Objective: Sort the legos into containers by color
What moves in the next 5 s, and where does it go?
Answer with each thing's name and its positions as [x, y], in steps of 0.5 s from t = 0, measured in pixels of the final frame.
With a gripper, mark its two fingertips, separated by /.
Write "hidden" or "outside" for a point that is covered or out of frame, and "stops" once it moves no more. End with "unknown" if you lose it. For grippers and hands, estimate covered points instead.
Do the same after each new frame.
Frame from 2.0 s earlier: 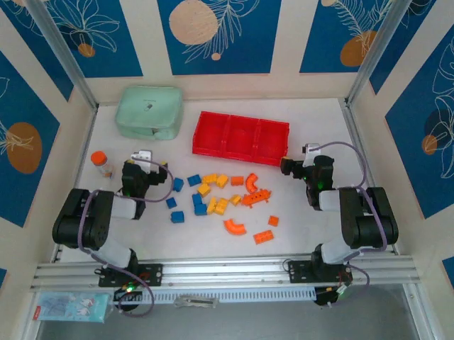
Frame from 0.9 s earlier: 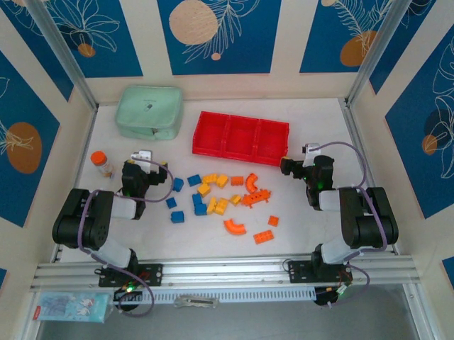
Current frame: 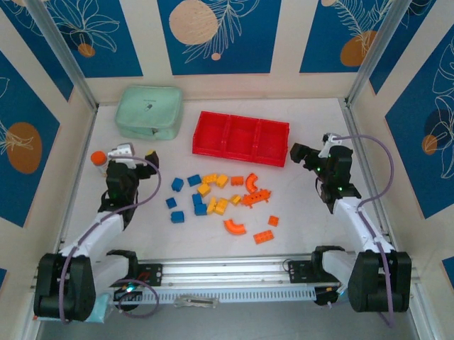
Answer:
blue lego brick: [177, 185] [177, 185] [177, 185] [177, 185] [177, 185] hidden hidden hidden hidden [212, 135] [212, 135]
robot's left gripper: [124, 156]/[150, 152] [133, 168]/[156, 161] [158, 179]/[181, 176] [166, 185]/[186, 185] [171, 186]/[185, 186] [174, 185]/[181, 186] [182, 160]/[189, 160] [206, 130]/[212, 130] [209, 129]/[217, 129] [201, 121]/[214, 121] [184, 162]/[200, 160]
robot's right gripper: [297, 146]/[319, 152] [269, 160]/[291, 164] [240, 188]/[262, 186] [224, 196]/[246, 192] [223, 193]/[245, 189] [223, 191]/[246, 187] [239, 175]/[261, 175] [248, 162]/[270, 163] [249, 157]/[271, 159] [248, 160]/[271, 160] [233, 185]/[255, 183]

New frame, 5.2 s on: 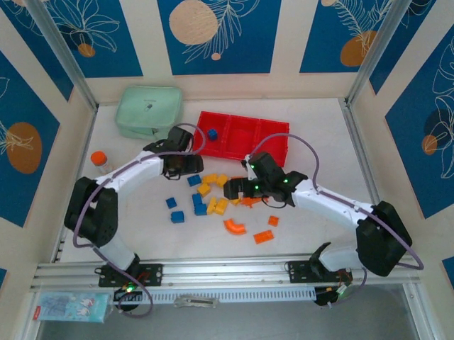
blue lego brick: [194, 181] [194, 181] [194, 181] [193, 180] hidden hidden hidden [211, 144] stops
robot's left gripper: [182, 170]/[199, 167] [185, 180]/[203, 176] [182, 182]/[198, 179] [183, 182]/[195, 180] [191, 157]/[202, 156] [206, 135]/[216, 135] [205, 133]/[219, 133] [191, 155]/[208, 154] [167, 201]/[186, 198] [167, 204]/[182, 200] [170, 203]/[178, 201]
robot's right gripper: [228, 190]/[250, 187] [228, 191]/[251, 188] [228, 192]/[251, 189] [228, 189]/[251, 187] [239, 176]/[262, 177] [247, 168]/[269, 171] [248, 167]/[270, 170] [238, 181]/[260, 180] [223, 207]/[243, 201] [217, 208]/[238, 201] [217, 206]/[238, 199]

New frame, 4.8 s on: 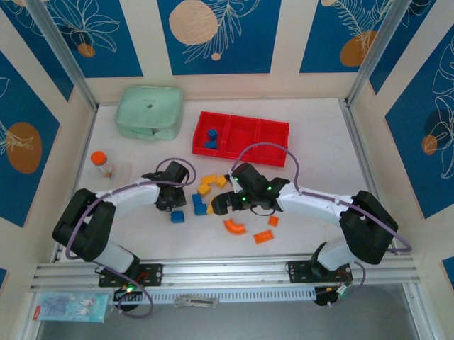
robot's left gripper: [169, 204]/[180, 201] [170, 202]/[177, 200] [189, 155]/[196, 154] [210, 127]/[217, 127] [208, 123]/[219, 123] [194, 135]/[208, 135] [175, 184]/[190, 183] [171, 211]/[187, 209] [170, 220]/[183, 218] [171, 216]/[182, 215] [191, 162]/[201, 162]
robot's right gripper: [217, 207]/[238, 200] [220, 199]/[241, 194] [241, 177]/[263, 177] [248, 166]/[270, 168] [246, 162]/[267, 164] [239, 175]/[261, 173] [225, 200]/[247, 193] [215, 211]/[237, 203] [215, 210]/[237, 202] [218, 204]/[239, 197] [233, 181]/[256, 178]

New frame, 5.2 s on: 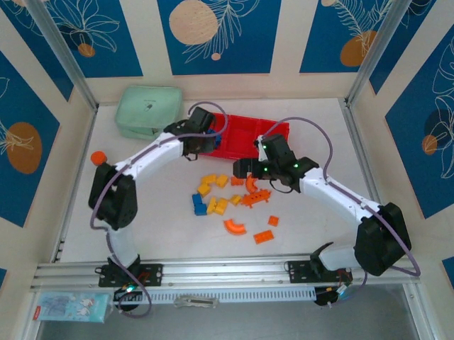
blue lego brick: [197, 200] [197, 200] [197, 200] [197, 200] [197, 200] hidden hidden hidden hidden hidden [212, 137]
robot's left gripper: [197, 145]/[207, 145] [205, 123]/[215, 122] [205, 123]/[217, 123] [202, 127]/[216, 127] [189, 174]/[205, 173] [187, 200]/[204, 199] [189, 202]/[201, 201] [190, 200]/[197, 200] [194, 169]/[202, 169] [206, 133]/[214, 133] [203, 128]/[216, 128]
robot's right gripper: [238, 169]/[260, 168] [242, 162]/[265, 162] [240, 160]/[262, 160] [241, 162]/[264, 162] [232, 186]/[254, 182] [228, 197]/[250, 192] [228, 195]/[251, 191] [230, 191]/[253, 188] [238, 179]/[260, 178] [242, 168]/[264, 169] [240, 164]/[262, 165]

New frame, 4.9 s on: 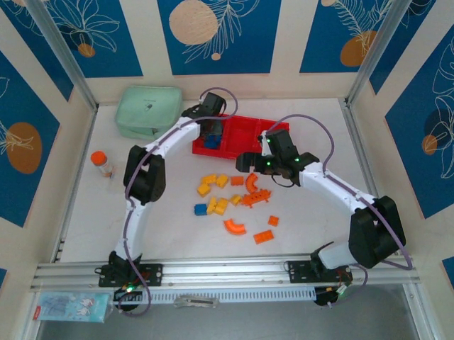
blue lego brick: [201, 210] [201, 210] [201, 210] [199, 211] [196, 212] [194, 213] hidden hidden hidden hidden [216, 124]
robot's left gripper: [204, 127]/[215, 127] [188, 155]/[203, 155] [180, 202]/[197, 201] [188, 205]/[207, 202] [186, 210]/[202, 208] [188, 211]/[199, 210] [188, 198]/[198, 197] [201, 141]/[211, 140] [209, 119]/[218, 118] [200, 124]/[215, 123] [177, 172]/[194, 169]
robot's right gripper: [240, 164]/[262, 165] [238, 174]/[261, 174] [237, 195]/[259, 194] [237, 195]/[260, 194] [237, 195]/[259, 194] [236, 194]/[259, 193] [239, 191]/[261, 190] [245, 178]/[267, 179] [245, 172]/[267, 173] [240, 178]/[263, 177] [220, 188]/[241, 182]

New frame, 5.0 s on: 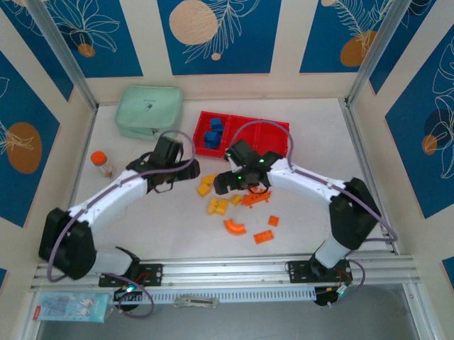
yellow lego brick: [204, 190] hidden hidden hidden hidden hidden [243, 141] hidden [240, 139] stops
robot's left gripper: [177, 171]/[195, 168] [159, 198]/[182, 191] [155, 204]/[178, 196] [154, 204]/[178, 196] [163, 195]/[186, 187] [180, 184]/[202, 178] [180, 180]/[202, 174] [168, 193]/[190, 186] [162, 196]/[185, 188] stops
robot's right gripper: [221, 188]/[242, 182] [202, 195]/[218, 186] [199, 194]/[211, 186] [200, 192]/[208, 187] [215, 159]/[224, 156] [239, 134]/[248, 132] [233, 142]/[249, 138] [212, 173]/[228, 164] [213, 185]/[228, 175] [217, 185]/[227, 178] [220, 176]/[228, 171]

